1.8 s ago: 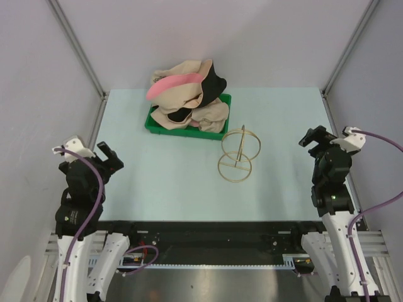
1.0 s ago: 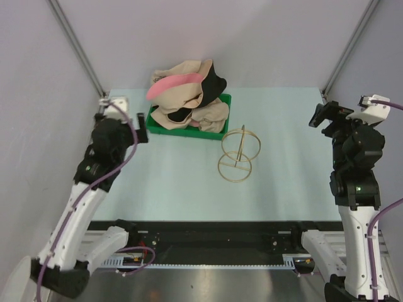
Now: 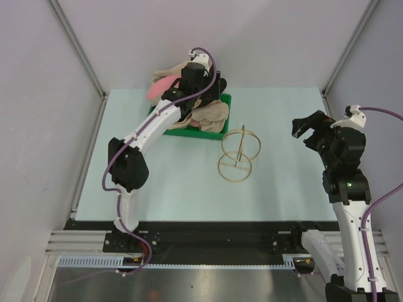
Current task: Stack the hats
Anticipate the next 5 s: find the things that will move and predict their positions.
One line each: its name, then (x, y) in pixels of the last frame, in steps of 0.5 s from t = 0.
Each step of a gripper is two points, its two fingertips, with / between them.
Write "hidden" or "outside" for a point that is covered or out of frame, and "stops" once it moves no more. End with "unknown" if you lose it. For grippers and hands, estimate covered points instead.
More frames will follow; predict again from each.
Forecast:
black bucket hat: (208, 83) (210, 86) (218, 80) (228, 82) (251, 122) (256, 146) (236, 147) (229, 154) stops
robot's left gripper: (197, 88)/(218, 90) (212, 94)/(212, 94) (220, 60)/(220, 60) (248, 48)/(248, 48) (277, 79)/(277, 79) (240, 129)/(240, 129) (214, 124)/(214, 124) (203, 141)/(203, 141) (202, 151)/(202, 151) (200, 155)/(203, 155) (157, 147)/(178, 146)
robot's right gripper: (295, 120)/(315, 130) (289, 120)/(308, 130) (291, 120)/(309, 130) (299, 123)/(320, 134) (321, 122)/(344, 135) (315, 126)/(338, 138) (296, 127)/(318, 135) (277, 132)/(297, 136) (271, 131)/(291, 135) (267, 130)/(287, 133) (268, 128)/(288, 131)

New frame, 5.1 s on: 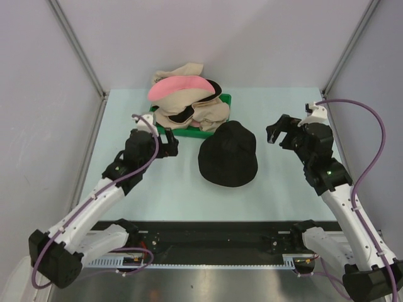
beige hat with pink lining: (181, 94) (181, 94) (179, 89) (177, 84) (200, 80) (252, 103) (272, 137) (252, 148) (228, 143) (227, 147) (227, 148)
robot's left gripper: (155, 141)/(177, 140) (159, 80)/(180, 83) (172, 93)/(188, 97) (181, 101)/(181, 101) (199, 55)/(199, 55) (266, 86)/(266, 86) (297, 114)/(297, 114) (241, 126)/(241, 126) (214, 122)/(214, 122) (208, 132)/(208, 132) (209, 137)/(209, 137)
robot's right gripper: (268, 127)/(289, 131) (267, 124)/(288, 128) (267, 121)/(288, 125) (266, 121)/(287, 125) (269, 120)/(290, 124) (311, 126)/(332, 139) (316, 134)/(338, 147) (309, 133)/(331, 145) (305, 132)/(327, 144) (281, 129)/(302, 135) (254, 137)/(269, 139)

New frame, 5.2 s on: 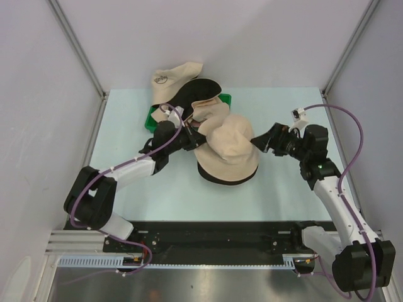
robot's left gripper: (208, 138)/(208, 138) (202, 143)/(209, 141) (201, 138)/(204, 136) (202, 142)/(202, 142) (205, 148)/(205, 148) (205, 146)/(205, 146) (207, 142)/(207, 142) (207, 142)/(207, 142) (206, 142)/(206, 142) (198, 141)/(202, 141) (159, 117)/(179, 116)
robot's right gripper: (252, 140)/(265, 142) (247, 144)/(256, 146) (247, 145)/(253, 146) (248, 144)/(254, 145) (249, 144)/(259, 147) (263, 136)/(271, 141) (253, 140)/(258, 145) (251, 145)/(252, 146) (250, 151)/(250, 151) (247, 153)/(249, 153) (253, 156)/(266, 160)

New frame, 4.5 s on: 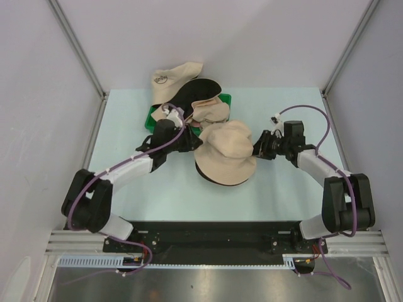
peach hat with black lining: (193, 100) (193, 100) (193, 100) (194, 100) (198, 64) (214, 73) (251, 113) (270, 114) (271, 118) (278, 122) (294, 119)
robot's left gripper: (195, 142)/(201, 141) (160, 115)/(179, 114) (180, 103)/(198, 106) (195, 110)/(196, 110) (190, 66)/(190, 66) (207, 55)/(207, 55) (267, 89)/(267, 89) (292, 87)/(292, 87) (287, 89)/(287, 89) (305, 98)/(305, 98) (316, 101)/(316, 101)
robot's right gripper: (247, 153)/(250, 154) (254, 155)/(267, 160) (267, 147)/(281, 153) (267, 146)/(281, 152) (268, 135)/(282, 141) (267, 120)/(281, 124) (307, 117)/(324, 126) (309, 119)/(327, 129) (307, 119)/(325, 129) (309, 120)/(328, 129) (313, 118)/(332, 128)

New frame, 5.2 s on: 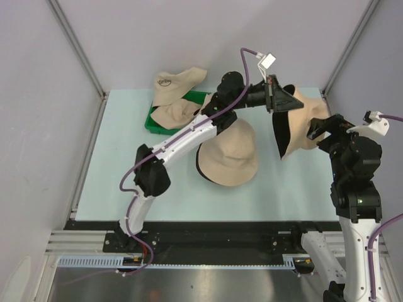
beige hat with pink lining: (229, 153) (227, 154) (227, 154) (227, 154) (227, 154) hidden hidden hidden hidden hidden (220, 155)
peach hat with black lining: (298, 121) (249, 131) (235, 139) (227, 146) (226, 148) (225, 150) (223, 152) stops
robot's left gripper: (303, 103)/(303, 103) (236, 114)/(236, 114) (206, 136)/(206, 136) (200, 149)/(200, 149) (200, 154)/(200, 154) (199, 156)/(199, 156) (197, 159)/(197, 159) (198, 160)/(198, 160) (184, 155)/(193, 154) (191, 152)/(197, 150) (199, 147)/(199, 147)
robot's right gripper: (314, 118)/(333, 129) (312, 118)/(331, 128) (307, 118)/(325, 126) (269, 134)/(284, 137) (258, 150)/(267, 153) (253, 153)/(258, 156) (254, 163)/(254, 163) (248, 166)/(248, 166) (254, 169)/(254, 169) (251, 168)/(252, 168) (247, 170)/(250, 170)

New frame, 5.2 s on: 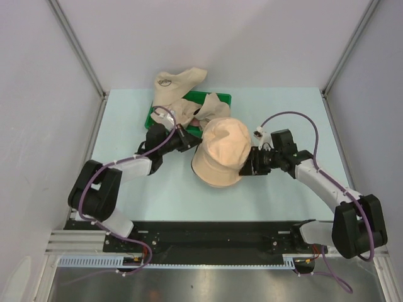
robot's left gripper: (203, 140)/(203, 140) (210, 135)/(210, 135) (209, 140)/(209, 140) (208, 141)/(208, 141) (201, 141)/(201, 141) (184, 141)/(196, 141) (177, 158)/(187, 155) (190, 166)/(195, 162) (194, 167)/(194, 167) (201, 162)/(201, 162) (162, 159)/(178, 152)
robot's right gripper: (240, 173)/(244, 173) (262, 148)/(275, 151) (256, 140)/(263, 145) (250, 142)/(252, 144) (249, 155)/(249, 155) (248, 158)/(248, 158) (246, 159)/(246, 159) (245, 160)/(245, 160) (247, 160)/(247, 160) (250, 158)/(251, 158) (269, 147)/(284, 154)

